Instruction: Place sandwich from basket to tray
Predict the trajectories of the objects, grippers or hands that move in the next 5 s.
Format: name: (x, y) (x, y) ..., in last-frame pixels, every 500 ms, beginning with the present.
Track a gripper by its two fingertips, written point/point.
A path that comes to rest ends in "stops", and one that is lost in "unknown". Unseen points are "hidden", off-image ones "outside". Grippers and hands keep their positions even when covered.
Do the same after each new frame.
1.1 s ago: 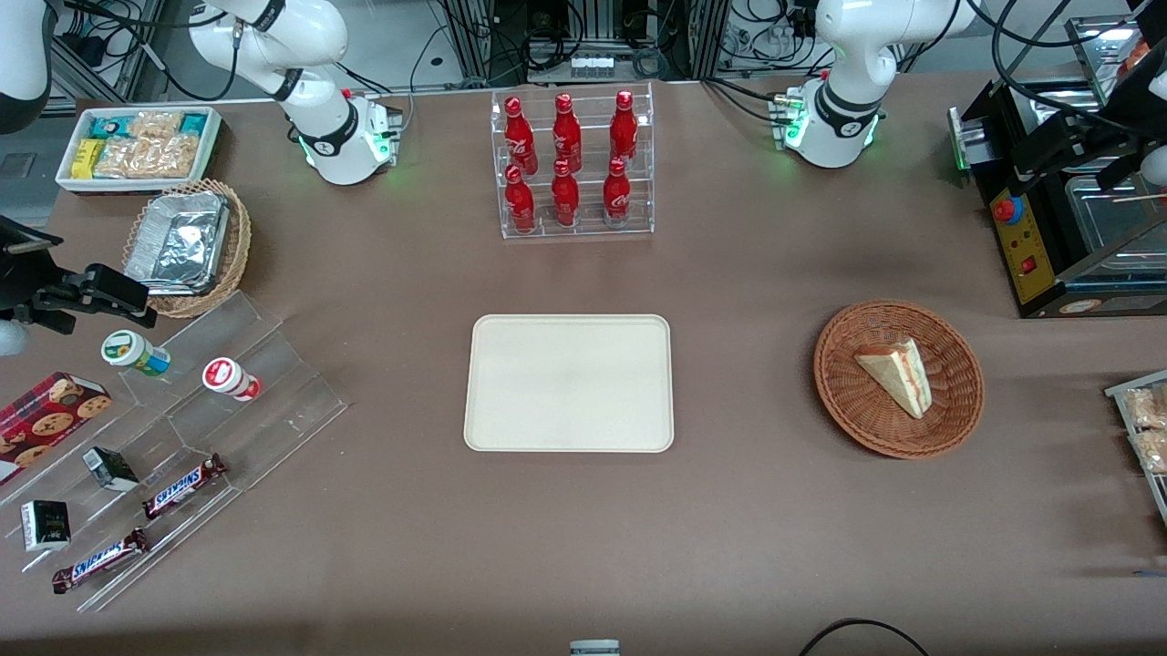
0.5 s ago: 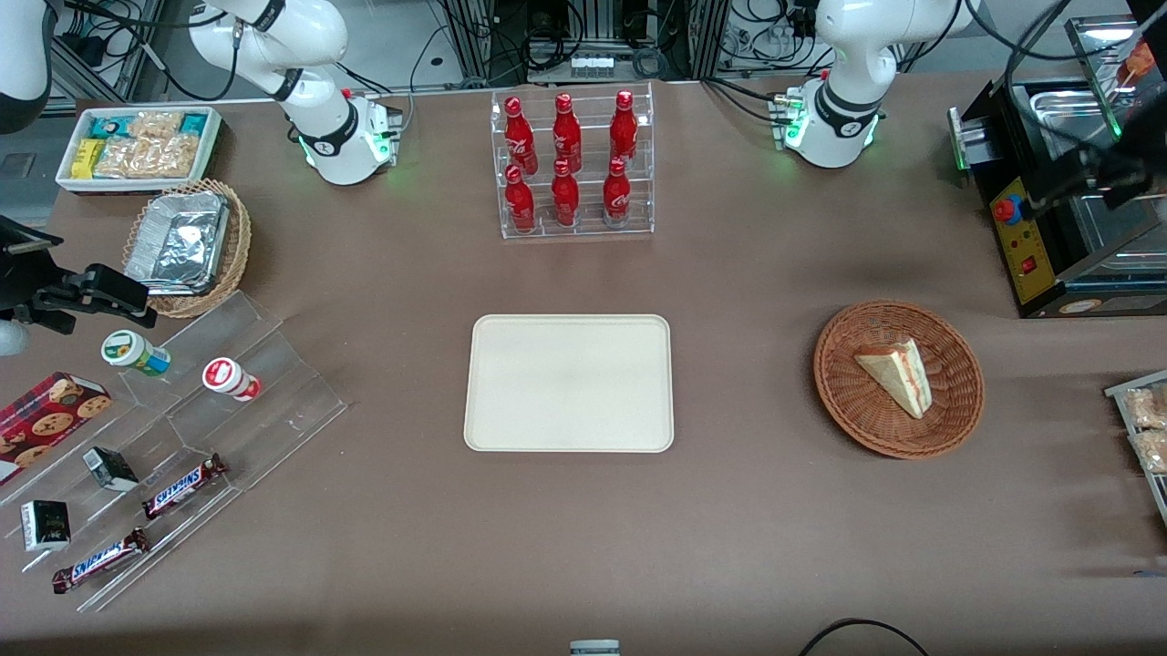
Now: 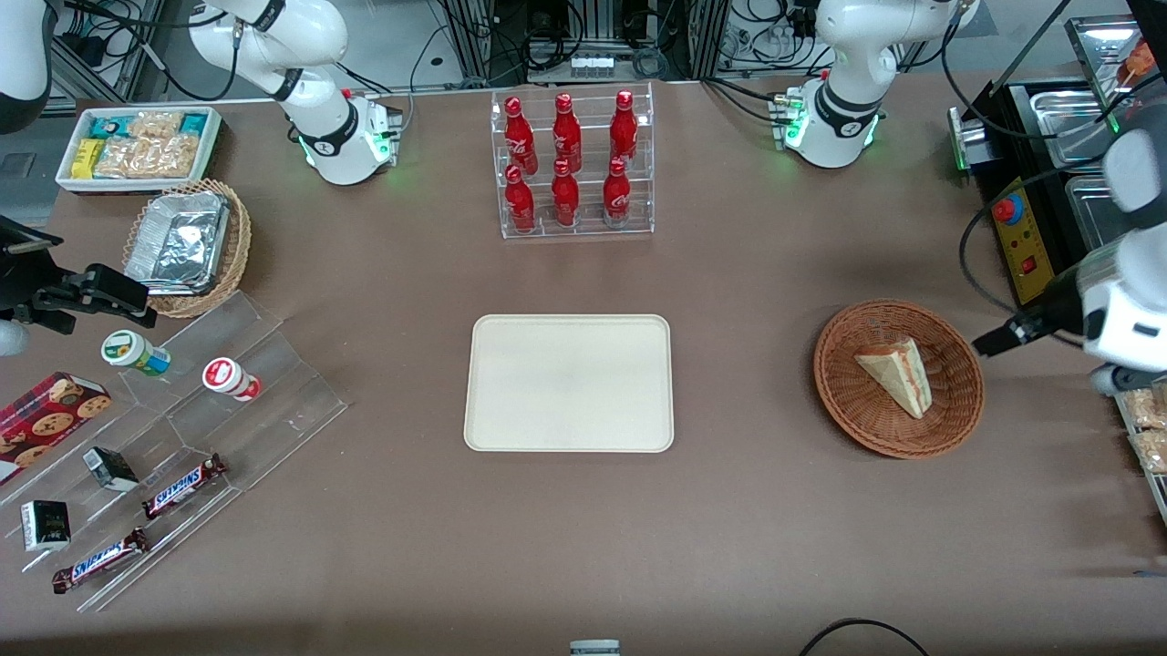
triangular sandwich: (899, 375) (899, 375) (899, 375) (899, 375) (899, 375) (904, 372) (842, 369) (777, 366) (673, 376) (635, 379) (629, 378)
gripper: (981, 346)/(1036, 318) (932, 373)/(970, 337) (906, 372)/(934, 334) (893, 379)/(918, 341) (889, 377)/(908, 347) (898, 361)/(905, 352) (893, 334)/(901, 327) (768, 330)/(779, 325) (657, 337)/(665, 335) (632, 350)/(640, 349) (624, 359)/(632, 357)

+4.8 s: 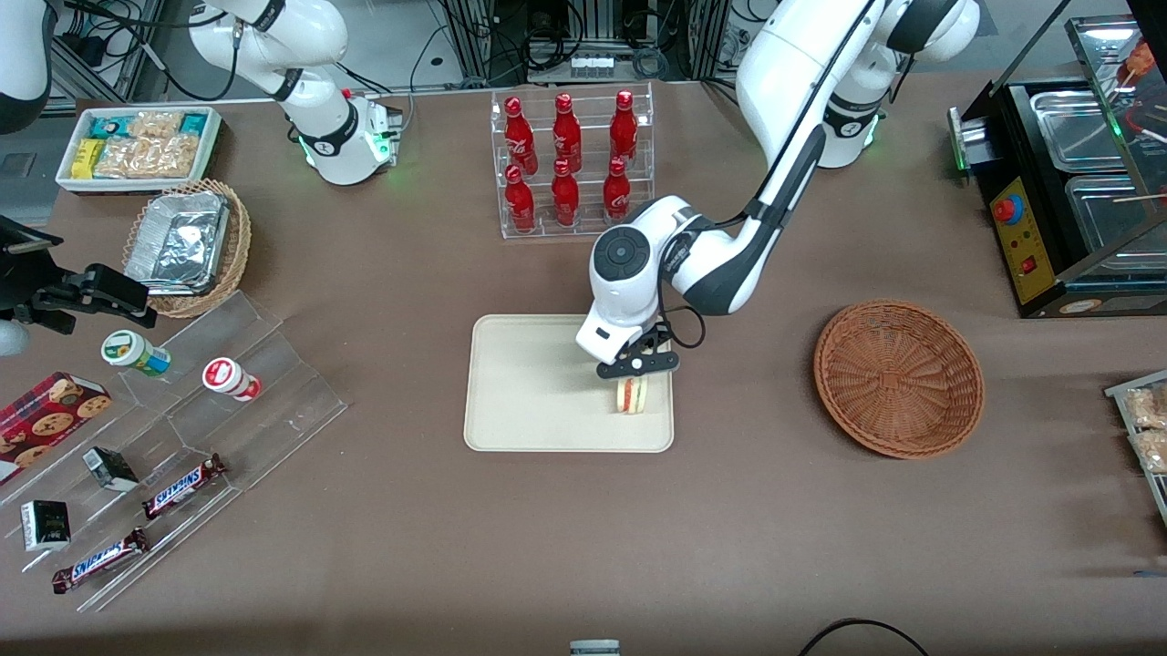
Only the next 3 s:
gripper: (630, 356)/(637, 355) (613, 361)/(634, 358) (612, 361)/(664, 349) (697, 328)/(757, 303) (845, 265)/(914, 238) (1007, 227)/(1083, 210) (1011, 242)/(1083, 228)

